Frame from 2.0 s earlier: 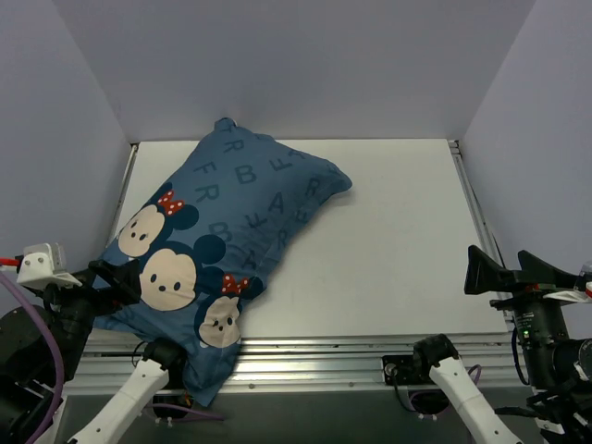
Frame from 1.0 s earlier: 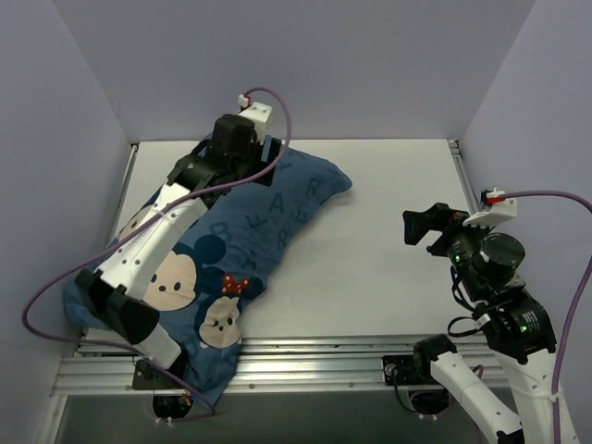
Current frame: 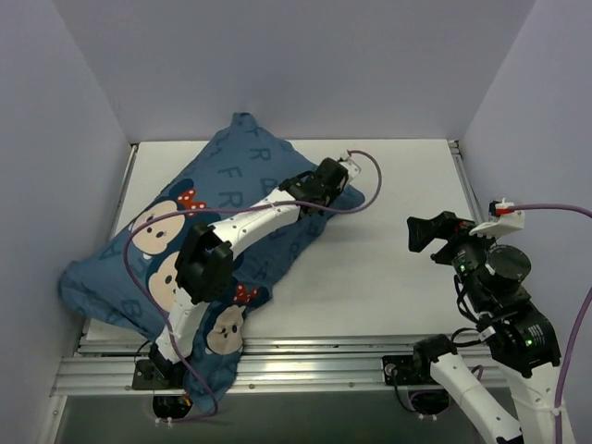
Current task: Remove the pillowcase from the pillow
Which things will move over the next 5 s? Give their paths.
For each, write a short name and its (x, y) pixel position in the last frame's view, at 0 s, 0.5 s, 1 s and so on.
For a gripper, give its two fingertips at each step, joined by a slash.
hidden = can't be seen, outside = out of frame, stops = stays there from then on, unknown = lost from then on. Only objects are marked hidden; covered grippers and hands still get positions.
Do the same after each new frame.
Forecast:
blue cartoon pillowcase: (215, 242) (263, 248) (266, 248) (266, 248) (299, 234) (314, 228) (314, 228) (314, 228) (314, 227) (307, 228) (302, 246)
robot's left gripper: (318, 201)/(318, 201) (359, 226)/(374, 245) (265, 210)/(297, 225) (211, 231)/(244, 233) (269, 200)/(299, 204) (283, 199)/(312, 220) (309, 229)/(327, 257) (331, 232)/(346, 259) (335, 241)/(337, 243) (324, 224)/(325, 224) (286, 179)/(287, 180)
robot's right gripper: (409, 218)/(444, 224) (422, 217)/(455, 227) (404, 207)/(434, 217) (370, 217)/(399, 228) (370, 222)/(398, 235) (379, 225)/(404, 242) (400, 217)/(423, 239) (421, 217)/(444, 243) (422, 218)/(445, 243) (447, 196)/(473, 222) (473, 171)/(506, 197)

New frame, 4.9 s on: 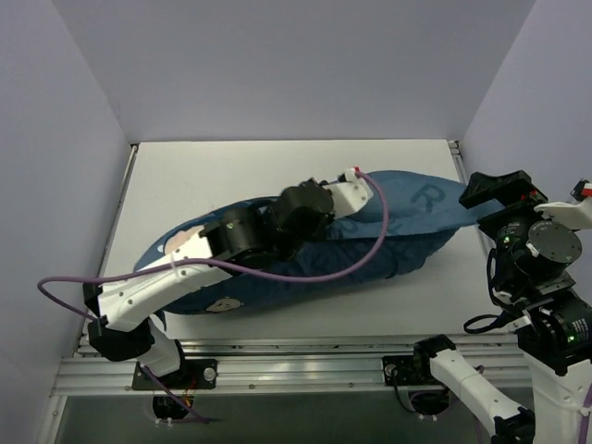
blue cartoon pillowcase: (309, 247) (284, 241) (268, 238) (264, 238) (236, 242) (231, 242) stops
robot's left gripper: (308, 195)/(308, 195) (236, 151)/(260, 164) (225, 153)/(260, 162) (201, 222)/(234, 221) (176, 207)/(209, 202) (259, 193)/(295, 200) (304, 200)/(336, 212) (293, 203)/(316, 210) (277, 202)/(298, 207) (282, 211)/(286, 212) (278, 215)/(278, 215)
robot's right gripper: (474, 174)/(506, 200) (424, 176)/(460, 194) (377, 202)/(410, 209) (343, 220)/(368, 223) (297, 242)/(323, 240) (354, 202)/(383, 210) (365, 223)/(394, 232) (356, 225)/(384, 232) (338, 228)/(364, 230) (311, 226)/(338, 225) (296, 219)/(323, 217)

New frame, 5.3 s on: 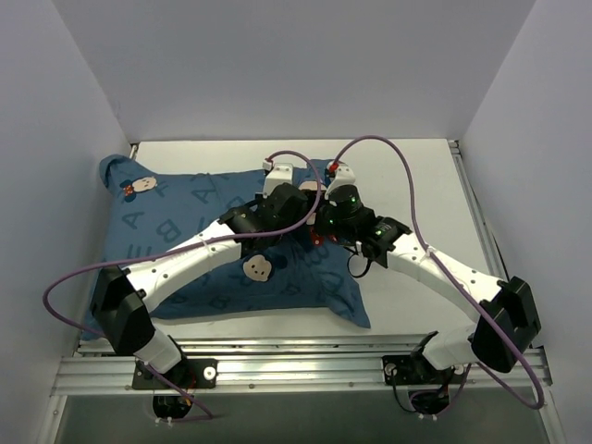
blue cartoon pillowcase: (226, 244) (228, 243) (231, 242) (226, 242) (216, 240) (212, 239) (210, 239) (210, 239) (212, 239) (218, 237) (225, 239)
white pillow: hidden hidden (234, 240) (229, 239) (219, 237) (215, 237) (213, 237) (213, 237) (215, 237) (221, 235) (228, 236)
robot's left gripper: (277, 217)/(277, 217) (270, 219)/(270, 219) (262, 223)/(262, 223) (258, 223)/(269, 223) (275, 217)/(305, 222) (299, 225)/(327, 234) (287, 219)/(316, 228) (284, 222)/(315, 230) (297, 231)/(297, 231) (294, 215)/(294, 215) (291, 211)/(291, 211)
robot's right gripper: (291, 220)/(318, 218) (330, 225)/(330, 225) (359, 240)/(359, 240) (330, 239)/(330, 239) (319, 235)/(319, 235) (318, 236)/(318, 236) (314, 238)/(314, 238) (315, 239)/(315, 239) (313, 242)/(313, 242) (339, 233)/(339, 233) (350, 236)/(350, 236)

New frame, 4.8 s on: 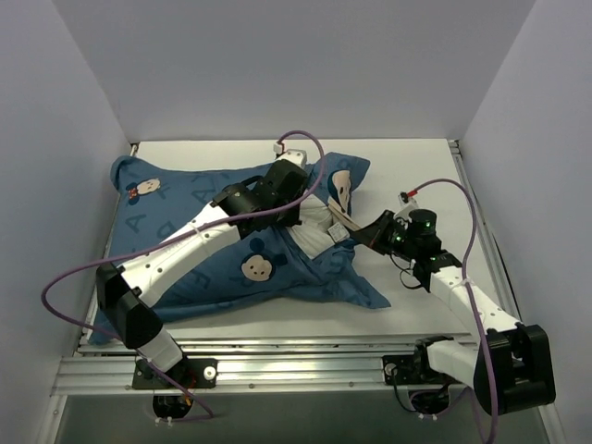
blue cartoon pillowcase: (226, 239) (224, 239) (226, 237) (226, 237) (231, 241) (228, 246) (221, 251) (216, 258) (215, 261) (215, 261) (218, 256)
white pillow: (228, 236) (227, 237) (228, 235) (228, 235) (234, 239) (232, 244) (226, 250) (220, 258) (218, 261) (218, 261) (223, 256)
robot's left gripper: (292, 213)/(292, 213) (308, 212)/(308, 212) (317, 202)/(318, 202) (317, 202)/(318, 202) (317, 202)/(317, 202) (303, 194)/(303, 195) (280, 193)/(280, 193) (304, 233)/(304, 233) (301, 239)/(302, 239) (301, 240)/(301, 240) (279, 249)/(279, 249)
robot's right gripper: (354, 236)/(354, 236) (352, 228)/(358, 230) (353, 237)/(370, 245) (328, 239)/(346, 245) (355, 252)/(355, 252) (366, 248)/(366, 248) (358, 243)/(358, 243) (347, 251)/(355, 253) (330, 220)/(348, 218) (333, 217)/(333, 216) (358, 211)/(358, 211)

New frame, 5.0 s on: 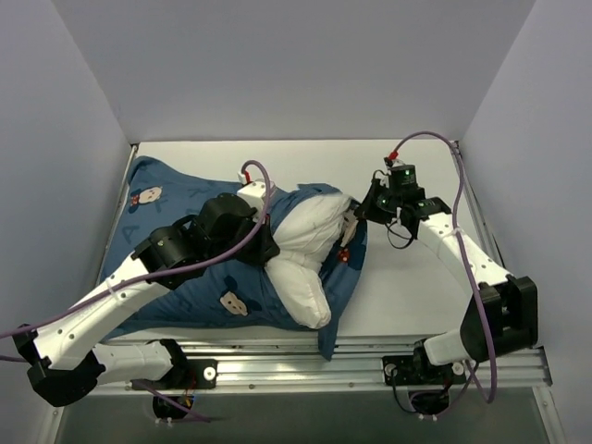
blue cartoon pillowcase: (218, 255) (220, 253) (221, 251) (222, 250) (227, 240) (268, 203) (265, 202) (264, 202) (259, 196) (245, 194) (250, 196)
white pillow: (223, 255) (230, 252) (236, 249) (239, 248) (242, 241) (277, 210) (275, 209) (275, 209) (275, 207) (281, 205) (284, 211)
robot's left gripper: (277, 250)/(277, 250) (289, 242)/(289, 242) (317, 209)/(329, 212) (237, 211)/(272, 209) (199, 254)/(231, 245) (240, 190)/(270, 187) (285, 231)/(317, 250) (301, 238)/(323, 253) (286, 228)/(286, 228) (264, 227)/(264, 227) (292, 245)/(292, 245)
robot's right gripper: (357, 212)/(357, 212) (346, 230)/(346, 230) (370, 214)/(387, 220) (338, 228)/(364, 229) (337, 243)/(338, 243) (338, 257)/(338, 257) (336, 251)/(336, 251) (339, 249)/(339, 250) (346, 245)/(346, 245) (364, 231)/(364, 231) (343, 248)/(370, 256)

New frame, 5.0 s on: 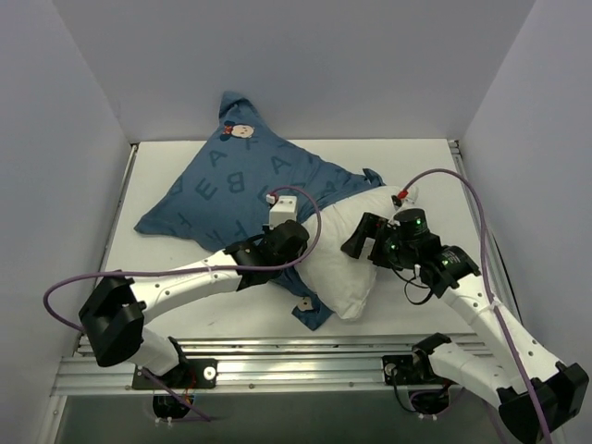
blue cartoon pillowcase: (250, 196) (254, 201) (253, 199) (251, 204) (219, 204) (207, 197) (206, 193) (244, 192) (314, 191) (325, 193) (327, 193)
white pillow: (284, 211) (288, 214) (286, 212) (281, 200) (257, 208) (244, 209) (241, 207) (260, 209) (293, 213) (298, 215) (300, 216)
robot's left gripper: (292, 245)/(292, 245) (307, 243)/(307, 243) (306, 245)/(306, 245) (284, 226)/(284, 226) (253, 224)/(253, 224) (234, 235)/(241, 234) (206, 260)/(234, 252) (199, 243)/(228, 236) (206, 214)/(238, 208) (197, 211)/(231, 207) (222, 255)/(254, 259)
robot's right gripper: (343, 248)/(370, 256) (349, 280)/(375, 291) (340, 275)/(340, 275) (335, 205)/(336, 205) (353, 166)/(354, 166) (345, 222)/(354, 223) (333, 174)/(357, 174) (295, 235)/(316, 231) (247, 310)/(268, 297) (274, 264)/(300, 253) (289, 255)/(308, 248)

